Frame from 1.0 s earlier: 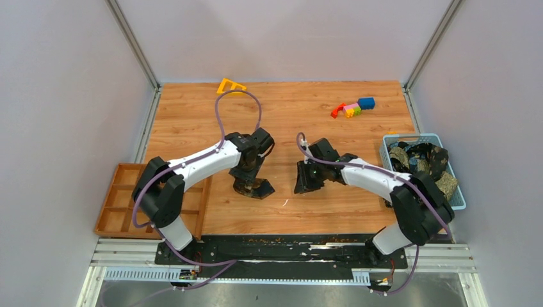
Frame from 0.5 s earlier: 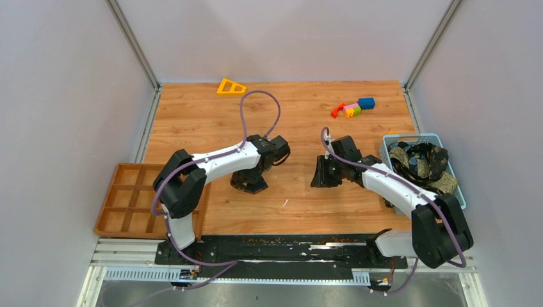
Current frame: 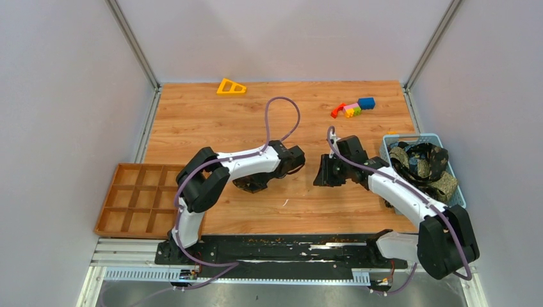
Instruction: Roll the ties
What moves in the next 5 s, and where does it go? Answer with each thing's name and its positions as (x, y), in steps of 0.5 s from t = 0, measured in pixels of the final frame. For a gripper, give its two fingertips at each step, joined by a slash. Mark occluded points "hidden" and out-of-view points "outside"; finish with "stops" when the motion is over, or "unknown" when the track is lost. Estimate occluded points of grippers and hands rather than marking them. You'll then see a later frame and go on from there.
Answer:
robot's left gripper: (241, 171)/(250, 180) (249, 171)/(261, 183) (256, 176)/(269, 187) (260, 176)/(274, 187) (259, 167)/(276, 179) (231, 158)/(255, 164) (238, 169)/(260, 172) (244, 175)/(264, 179) (250, 181)/(266, 183) stops

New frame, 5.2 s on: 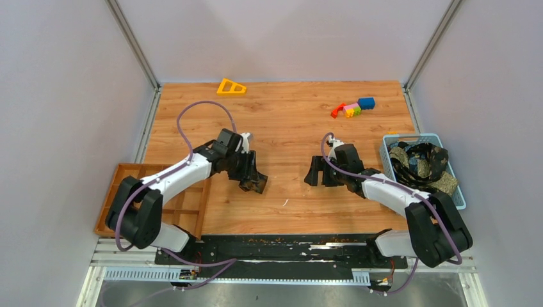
dark patterned rolled tie: (254, 182) (223, 166) (180, 166) (152, 169) (150, 174) (150, 173) (149, 172) (148, 172) (148, 173) (148, 173) hidden
robot's left gripper: (248, 180)/(258, 180) (217, 164)/(228, 163) (170, 161)/(181, 156) (137, 170)/(147, 162) (144, 176)/(151, 167) (146, 177)/(152, 167) (146, 178)/(150, 168) (144, 182)/(150, 165) (139, 188)/(148, 165) (134, 172)/(145, 149) (168, 164)/(188, 150)
robot's right gripper: (305, 180)/(323, 180) (305, 180)/(323, 180) (304, 181)/(322, 180) (304, 181)/(322, 181) (304, 181)/(321, 181) (304, 181)/(321, 181) (303, 181)/(320, 180) (303, 181)/(320, 180) (303, 181)/(320, 180) (304, 180)/(322, 179) (314, 149)/(333, 147)

